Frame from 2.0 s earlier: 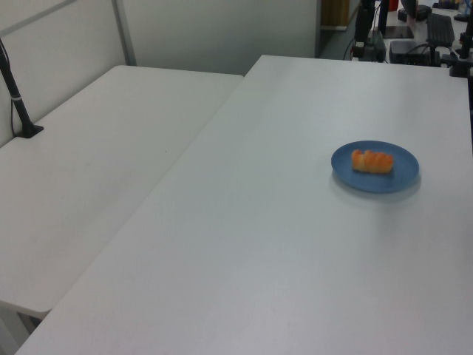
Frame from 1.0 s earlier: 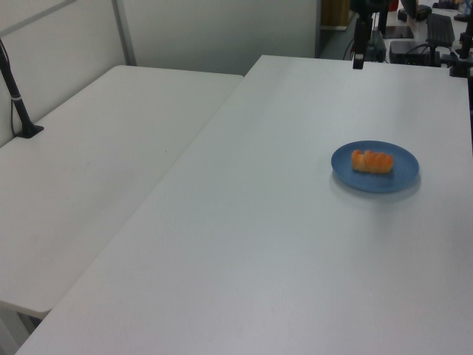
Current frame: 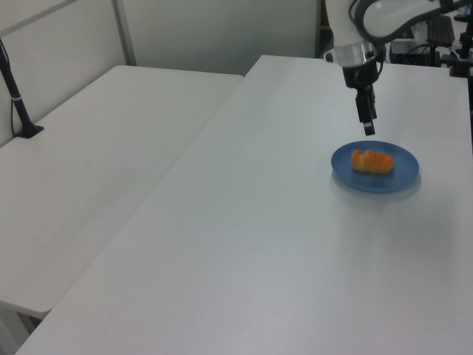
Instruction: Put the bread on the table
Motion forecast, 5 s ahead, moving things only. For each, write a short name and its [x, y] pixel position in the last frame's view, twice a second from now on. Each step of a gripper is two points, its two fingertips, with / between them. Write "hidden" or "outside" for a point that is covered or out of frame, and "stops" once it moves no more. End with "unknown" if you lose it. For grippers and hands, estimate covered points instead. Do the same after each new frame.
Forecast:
orange bread roll: [372, 162] [372, 162] [372, 162] [372, 162] [372, 162] [372, 162] [373, 150] [370, 111] [363, 73] [345, 66] [327, 64]
gripper: [372, 118]/[370, 133] [378, 138]/[376, 153] [374, 144]/[372, 161] [374, 149]/[373, 166] [376, 155]/[375, 169] [377, 161]/[376, 169] [377, 152]/[377, 159] [374, 113]/[374, 119] [367, 74]/[366, 79] [347, 66]/[346, 72] [329, 64]/[326, 71]

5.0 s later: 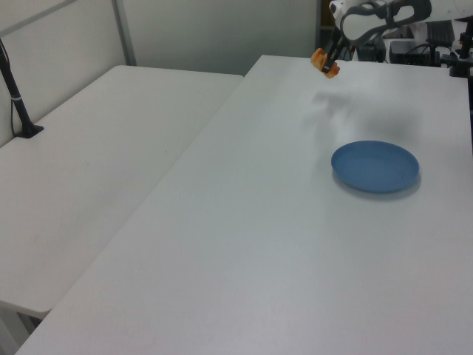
orange bread roll: [325, 64] [322, 73] [320, 82] [318, 89] stops
gripper: [328, 65]/[325, 71] [326, 74]/[322, 80] [325, 86]/[321, 92] [323, 87]/[318, 96] [323, 84]/[315, 99] [326, 80]/[317, 95] [330, 76]/[323, 93] [335, 62]/[326, 78] [355, 51]/[339, 62] [382, 26]/[364, 32] [377, 46]/[360, 55]

